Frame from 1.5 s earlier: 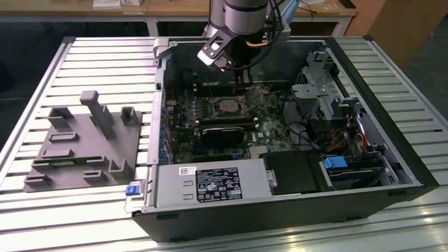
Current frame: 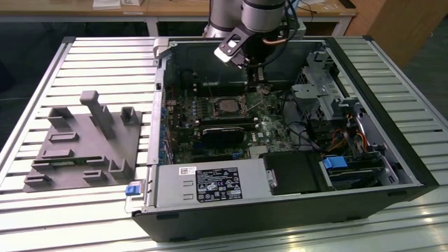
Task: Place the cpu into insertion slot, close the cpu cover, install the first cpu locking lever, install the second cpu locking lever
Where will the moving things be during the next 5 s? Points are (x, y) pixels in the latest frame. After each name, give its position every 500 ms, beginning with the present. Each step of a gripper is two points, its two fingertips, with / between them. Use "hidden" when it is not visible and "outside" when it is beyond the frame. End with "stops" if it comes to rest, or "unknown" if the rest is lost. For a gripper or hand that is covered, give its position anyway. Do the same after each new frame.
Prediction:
gripper: (251, 95)/(251, 95) (255, 95)/(255, 95) (259, 94)/(259, 94) (261, 93)/(261, 93) (263, 93)/(263, 93) (265, 93)/(265, 93) (266, 93)/(266, 93) (268, 93)/(268, 93) (268, 95)/(268, 94) stops

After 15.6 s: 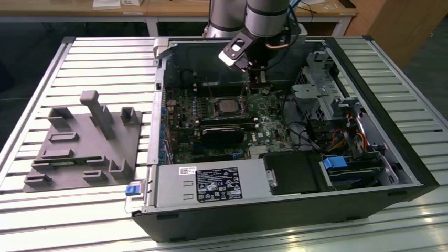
metal CPU socket cover: (245, 97) (245, 97) (244, 97) (244, 97) (243, 97) (243, 97) (242, 97) (236, 101) (229, 106) stops

